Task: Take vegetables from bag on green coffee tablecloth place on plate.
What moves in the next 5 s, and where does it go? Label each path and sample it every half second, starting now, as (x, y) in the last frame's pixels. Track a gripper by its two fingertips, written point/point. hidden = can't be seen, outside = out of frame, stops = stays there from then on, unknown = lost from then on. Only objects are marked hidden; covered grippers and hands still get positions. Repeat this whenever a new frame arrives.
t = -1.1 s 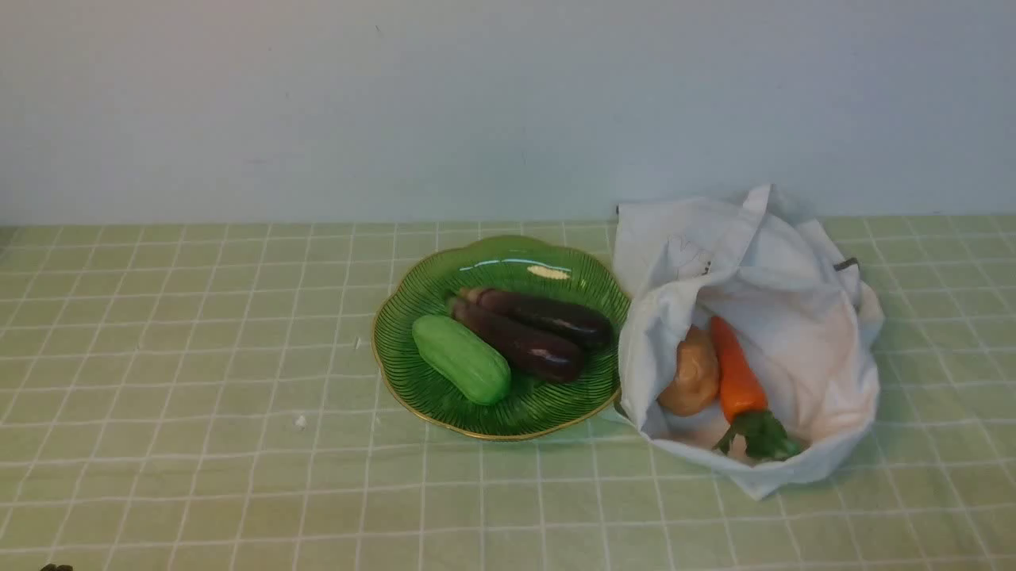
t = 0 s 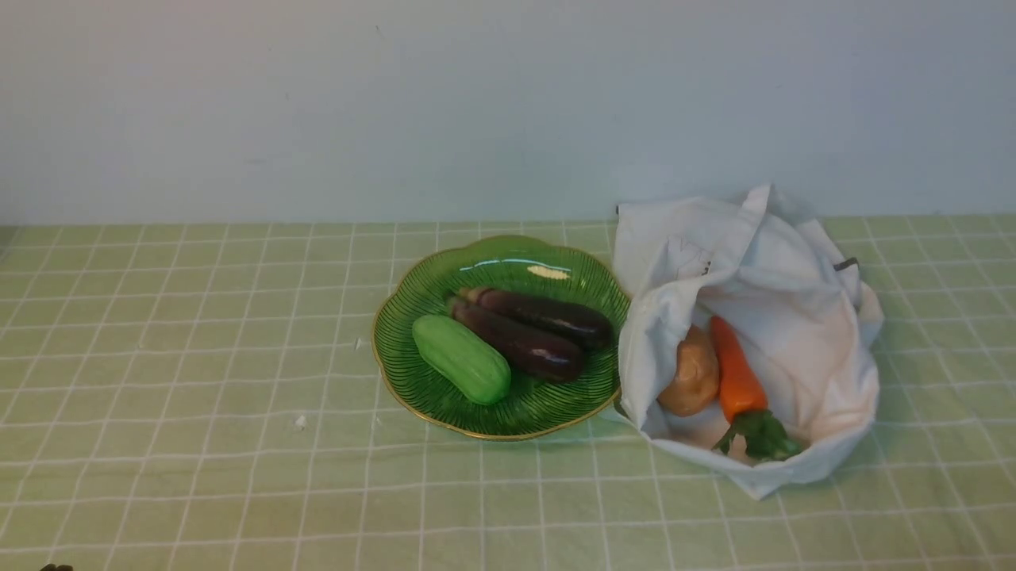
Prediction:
orange carrot with green leaves: (743, 392) (743, 392) (743, 392) (743, 392) (742, 392) (741, 392) (757, 380) (751, 316) (621, 331) (506, 347) (492, 368)
light green cucumber: (462, 358) (462, 358) (462, 358) (462, 358) (462, 358) (462, 358) (462, 358) (461, 359) (456, 361) (450, 364) (441, 370)
robot's right gripper: outside outside outside (901, 436)/(901, 436) (763, 362)/(792, 366) (733, 396)/(777, 404) (752, 400)/(787, 400) (717, 326)/(750, 321) (515, 307)/(545, 296) (523, 327)/(573, 296) (699, 108)/(706, 103)

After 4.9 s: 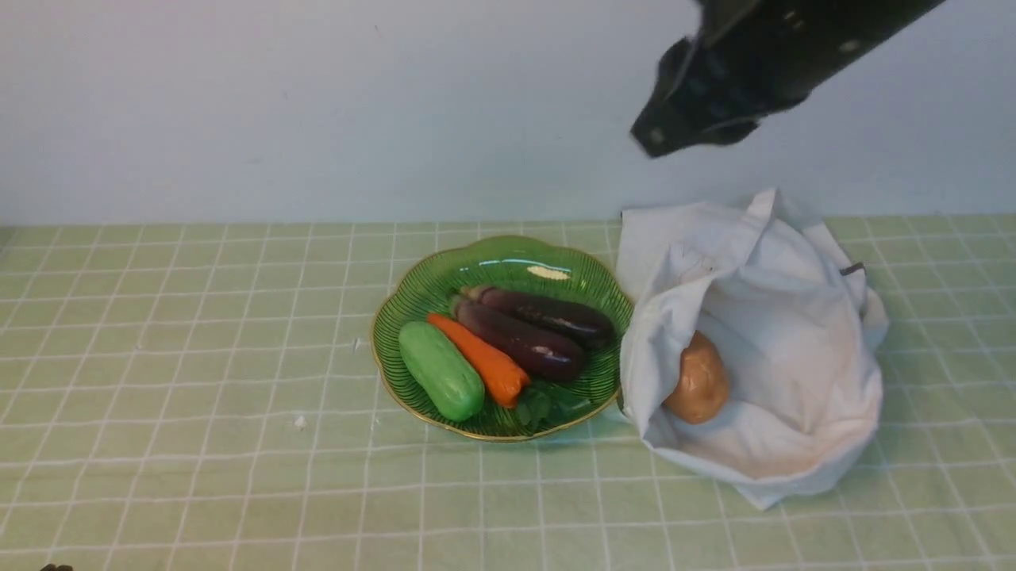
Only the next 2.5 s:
robot's right gripper: (656, 132)/(670, 121) (953, 328)/(953, 328) (1000, 419)/(1000, 419) (984, 459)/(985, 459) outside outside

